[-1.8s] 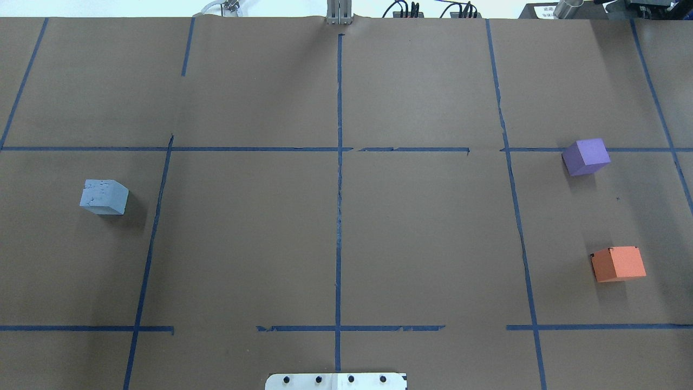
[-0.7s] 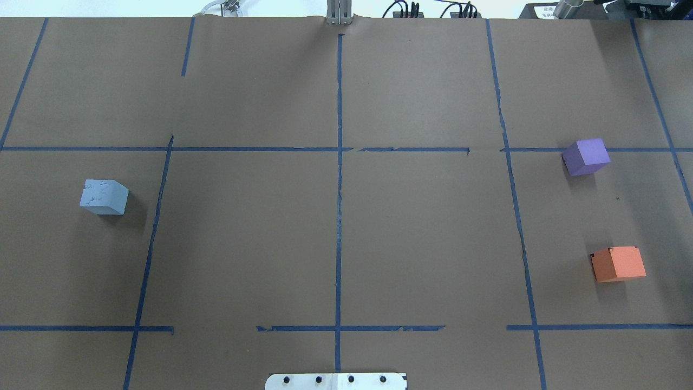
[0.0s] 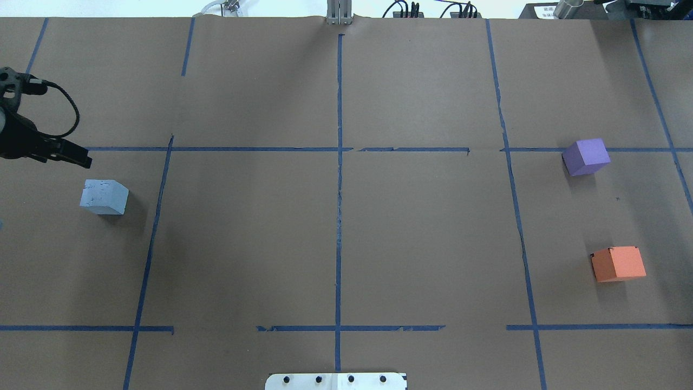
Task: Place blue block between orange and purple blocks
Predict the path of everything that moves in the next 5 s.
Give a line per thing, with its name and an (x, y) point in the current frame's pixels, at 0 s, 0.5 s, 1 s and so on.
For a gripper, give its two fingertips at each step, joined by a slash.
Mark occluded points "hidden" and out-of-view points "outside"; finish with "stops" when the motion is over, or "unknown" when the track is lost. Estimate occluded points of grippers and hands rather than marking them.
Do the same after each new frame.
light blue block: (104, 197) (104, 197) (104, 197) (105, 197) (116, 189) (180, 192) (257, 196) (316, 200) (331, 203) stops
robot's left gripper: (49, 158)/(89, 164) (81, 182)/(120, 186) (84, 191)/(123, 195) (92, 193)/(128, 198) (106, 188)/(130, 191) (162, 177)/(189, 178) (253, 194)/(279, 196) (310, 198)/(335, 199) (323, 202)/(347, 204) (317, 196)/(355, 198) (265, 152)/(310, 156)

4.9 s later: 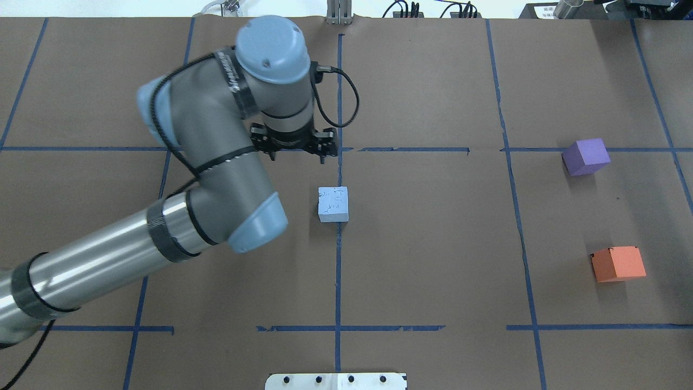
light blue block: (334, 204) (334, 204) (334, 204) (334, 204) (334, 204) (334, 204) (334, 204) (334, 204) (331, 203) (354, 189) (428, 176)
robot's left gripper: (280, 159)/(325, 162) (153, 117)/(198, 128) (16, 87)/(62, 101) outside outside stops
robot's right gripper: outside outside (592, 113)/(630, 111) (446, 142)/(489, 143) (352, 174)/(398, 175) (318, 189)/(362, 189) (315, 192)/(356, 192) (314, 201)/(354, 201) (318, 203)/(346, 202) (333, 185)/(358, 185) (414, 172)/(440, 171)

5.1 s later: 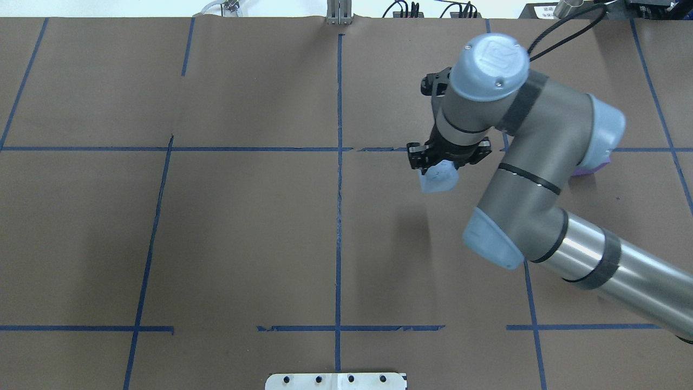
light blue block: (439, 174) (534, 166) (590, 181) (606, 196) (605, 201) (602, 205) stops
robot's right gripper: (426, 171)/(452, 169) (522, 162)/(548, 156) (577, 179)/(603, 174) (595, 194)/(620, 189) (596, 199)/(620, 197) (591, 203)/(615, 202) (585, 205)/(615, 202) (604, 186)/(645, 182) outside outside outside

